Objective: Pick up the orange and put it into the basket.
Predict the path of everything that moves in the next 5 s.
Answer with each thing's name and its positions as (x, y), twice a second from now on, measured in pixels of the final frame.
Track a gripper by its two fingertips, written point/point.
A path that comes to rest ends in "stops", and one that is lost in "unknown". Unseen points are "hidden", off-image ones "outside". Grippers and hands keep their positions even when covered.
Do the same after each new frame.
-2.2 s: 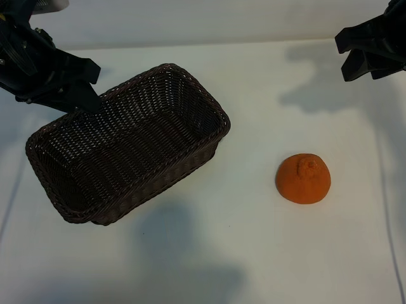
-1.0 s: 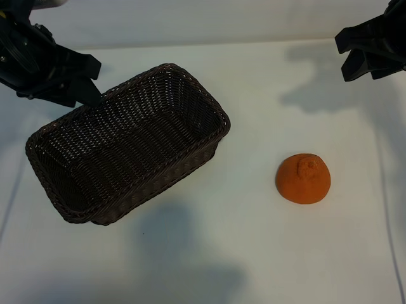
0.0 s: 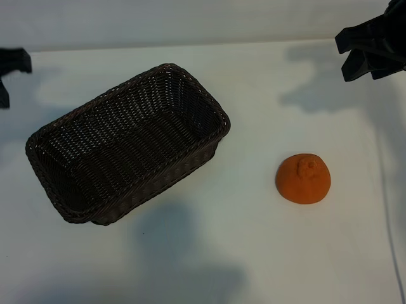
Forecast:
dark brown wicker basket: (128, 144) (128, 144) (128, 144) (128, 144) (128, 144) (129, 144) (135, 146) (146, 129) (145, 116) (156, 130) (175, 132)
robot's left gripper: outside/(4, 97) (4, 159)/(33, 152) outside/(18, 159) (8, 171)/(31, 157) (30, 176)/(52, 163) (44, 175)/(62, 164) (51, 175)/(59, 170) (60, 135)/(68, 130) (56, 108)/(64, 105) (75, 112)/(82, 110) (101, 119)/(109, 117)
robot's right gripper: (347, 74)/(372, 73) (350, 82)/(373, 75) (351, 84)/(373, 77) (351, 84)/(372, 77) stops

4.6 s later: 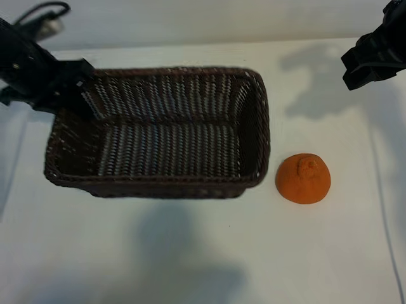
dark brown wicker basket: (159, 132) (177, 133) (186, 136) (192, 139) stops
robot's left gripper: (80, 116)/(88, 113) (104, 118)/(112, 116) (121, 125)/(128, 123) (120, 124)/(129, 122) (113, 126)/(136, 120) (66, 118)/(92, 110) (30, 84)/(59, 77) (37, 131)/(66, 124) (55, 150)/(82, 141) (59, 147)/(85, 139) (59, 145)/(85, 137)
robot's right gripper: (350, 82)/(371, 75) (348, 82)/(369, 75) (348, 82)/(369, 75) (348, 81)/(369, 74) (348, 81)/(369, 74) (348, 81)/(369, 74) (348, 81)/(369, 74) (340, 80)/(361, 74) (333, 76)/(354, 71) (344, 89)/(365, 82) (343, 150)/(363, 144)

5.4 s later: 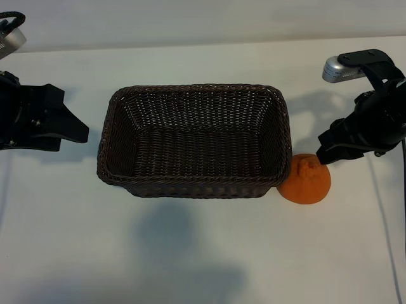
orange: (303, 179) (303, 179) (303, 179) (304, 179) (328, 153) (354, 106) (324, 92) (262, 105) (225, 117) (221, 134) (218, 152)
robot's left gripper: (59, 144)/(85, 136) (59, 143)/(85, 135) (58, 139)/(85, 132) (58, 136)/(84, 129) (58, 135)/(84, 128) (58, 138)/(84, 131) stops
robot's right gripper: (323, 158)/(342, 154) (319, 163)/(337, 159) (302, 172)/(319, 166) (303, 182)/(314, 179) (323, 164)/(327, 162) (362, 85)/(367, 83) (354, 80)/(359, 78) (267, 98)/(272, 96) (230, 106)/(234, 103) (222, 134)/(226, 131) (215, 141)/(222, 136)

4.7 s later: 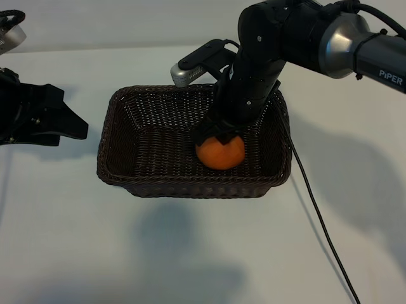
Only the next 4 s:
orange: (220, 146) (216, 157) stops
robot's right gripper: (220, 140)/(224, 137) (209, 148)/(227, 136) (232, 121)/(257, 103) (328, 66)/(359, 53) (325, 136)/(351, 130) (321, 142)/(346, 136) (323, 101)/(347, 96) stops

